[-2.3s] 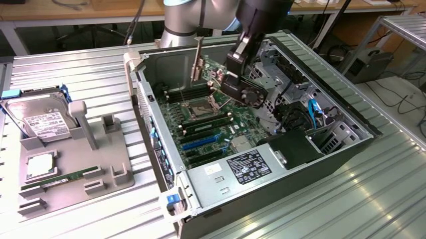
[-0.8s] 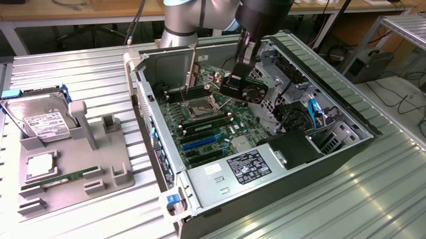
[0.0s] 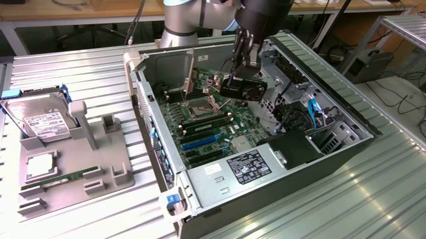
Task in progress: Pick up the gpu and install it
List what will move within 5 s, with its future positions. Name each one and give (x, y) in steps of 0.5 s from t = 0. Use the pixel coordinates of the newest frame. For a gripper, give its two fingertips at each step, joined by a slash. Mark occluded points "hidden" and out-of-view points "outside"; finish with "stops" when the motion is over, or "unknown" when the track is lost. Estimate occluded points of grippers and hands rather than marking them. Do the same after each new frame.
graphics card with black fan: (226, 82) (225, 83) (224, 85) (223, 87) (222, 89) (220, 94) (217, 98) (213, 102) (210, 106) (208, 110) (207, 114)
gripper: (233, 80)/(234, 85) (233, 81)/(234, 86) (232, 81)/(234, 87) (231, 82)/(234, 87) (231, 83)/(234, 89) (229, 86)/(233, 92) (222, 92)/(225, 98) (216, 96)/(220, 102) (214, 100)/(218, 106) (213, 104)/(217, 110) (213, 108)/(216, 114)

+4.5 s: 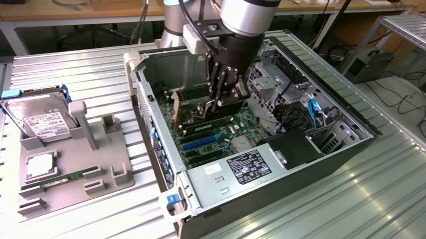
graphics card with black fan: (208, 110) (207, 114) (206, 118) (206, 121) (204, 125) (202, 129) (201, 132) stops
gripper: (213, 104)/(217, 110) (213, 108)/(216, 114) (212, 112)/(215, 118) (211, 116)/(215, 122) (210, 120)/(213, 125) (208, 123)/(211, 129) (205, 126)/(208, 132) (205, 128)/(208, 134) stops

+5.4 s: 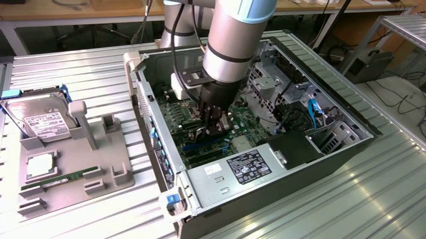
gripper: (204, 130)/(207, 136) (203, 130)/(206, 136) (203, 130)/(206, 135) (203, 129)/(206, 135) (203, 128)/(206, 134) (202, 129)/(205, 135) (202, 130)/(204, 136) (201, 131)/(204, 136) (201, 129)/(205, 137) (201, 123)/(207, 134) (201, 121)/(207, 131)

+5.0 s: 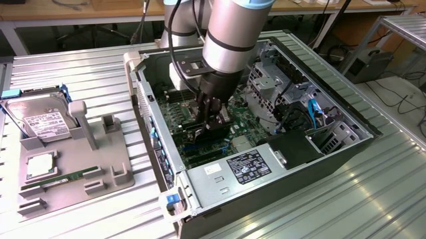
gripper: (201, 121)/(207, 131) (201, 125)/(203, 128) (202, 127)/(202, 127) (202, 127)/(202, 127) (201, 127)/(202, 127) (201, 127)/(201, 128) stops

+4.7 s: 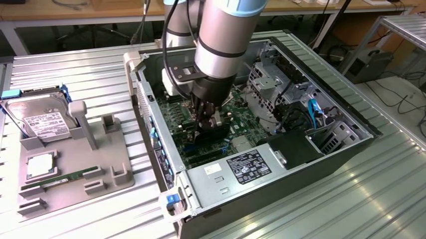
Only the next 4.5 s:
gripper: (199, 130)/(199, 130) (199, 130)/(199, 130) (199, 131)/(199, 131) (199, 132)/(199, 132) (200, 130)/(200, 130) (201, 125)/(201, 125) (202, 119)/(202, 119) stops

